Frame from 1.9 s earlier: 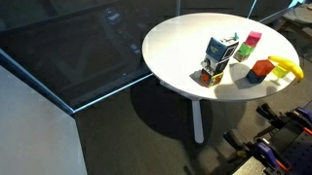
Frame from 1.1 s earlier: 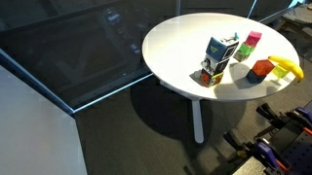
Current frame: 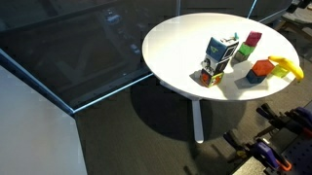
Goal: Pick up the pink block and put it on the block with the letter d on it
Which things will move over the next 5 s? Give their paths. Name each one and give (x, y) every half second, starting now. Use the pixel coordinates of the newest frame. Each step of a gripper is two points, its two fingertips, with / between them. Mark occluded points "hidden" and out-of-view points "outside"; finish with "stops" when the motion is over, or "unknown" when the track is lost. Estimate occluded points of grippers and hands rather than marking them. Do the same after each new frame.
gripper: (302, 9)/(290, 13) (291, 11)/(280, 16) (287, 12)/(277, 19) (282, 14)/(272, 20) (280, 15)/(271, 21) (275, 19)/(267, 27) (268, 29)/(261, 36) (262, 27)/(255, 34) (259, 27)/(252, 34) (257, 29)/(250, 36) (255, 33)/(250, 38)

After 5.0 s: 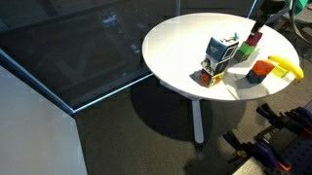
pink block: (253, 39) (256, 34) (259, 29) (255, 33) (251, 44) (249, 52) (249, 53) (250, 48) (255, 45) (263, 39) (267, 37)
gripper: (255, 33)/(250, 38) (255, 33)/(251, 37) (261, 24)/(255, 28) (258, 28)/(251, 32) (253, 40)/(247, 44) (251, 47)/(245, 52) (250, 49)/(244, 54) (252, 43)/(246, 47) (257, 40)/(251, 45) (267, 35)/(261, 40) (269, 30)/(263, 36)

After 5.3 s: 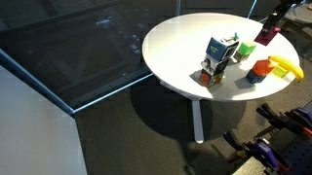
pink block: (267, 36) (262, 36) (255, 31) (246, 24) (237, 20) (237, 22) (237, 25) (236, 26) (234, 29) (232, 29) (230, 29)
gripper: (269, 30)/(263, 36) (264, 31)/(258, 37) (257, 26)/(251, 32) (247, 17)/(241, 23) (240, 13)/(234, 19) (238, 16)/(232, 21) (240, 19)/(234, 24) (239, 20)/(232, 25) (238, 23)/(229, 28) (236, 24)/(227, 29) (234, 23)/(225, 27)

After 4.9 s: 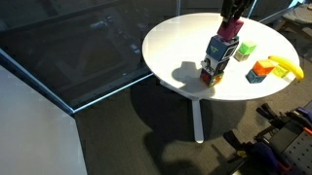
gripper: (234, 23)/(225, 28) (233, 23)/(223, 28) (232, 24)/(222, 29) (236, 21)/(220, 28) (236, 21)/(220, 28) (236, 21)/(220, 29) (235, 21)/(219, 29) (235, 20)/(219, 28) (235, 19)/(220, 27) (237, 16)/(221, 24) (247, 12)/(232, 21)

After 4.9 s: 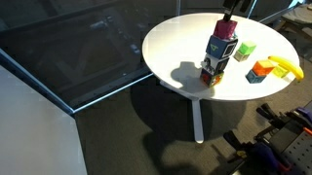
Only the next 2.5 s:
gripper: (243, 12)/(227, 21) (263, 10)/(248, 19) (278, 7)/(261, 16) outside/(266, 7) outside outside

